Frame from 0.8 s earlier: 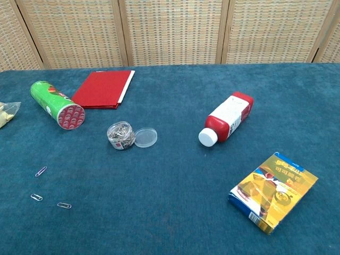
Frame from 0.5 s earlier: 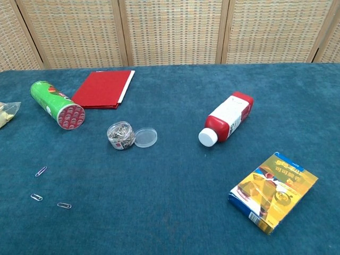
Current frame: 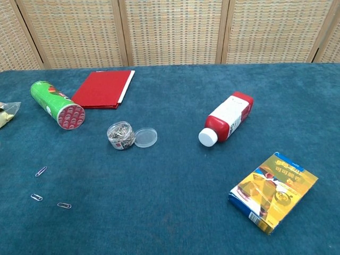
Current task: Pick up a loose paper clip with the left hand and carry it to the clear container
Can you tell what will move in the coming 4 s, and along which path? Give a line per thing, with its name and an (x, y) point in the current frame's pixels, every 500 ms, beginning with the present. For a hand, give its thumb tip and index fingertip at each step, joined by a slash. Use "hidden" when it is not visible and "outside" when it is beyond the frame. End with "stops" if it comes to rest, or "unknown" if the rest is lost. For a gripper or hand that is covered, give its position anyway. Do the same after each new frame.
silver paper clip: (37, 197) (37, 197) (37, 197) (37, 197) (35, 201) (33, 202) (31, 191) (62, 132) (98, 120)
left robot hand: outside (19, 184)/(33, 174) (21, 193)/(35, 183) (24, 201)/(36, 192) (28, 203)/(36, 197) (31, 202)/(33, 199) (30, 191)/(31, 189) (59, 132)/(61, 129) (95, 120)/(98, 117)

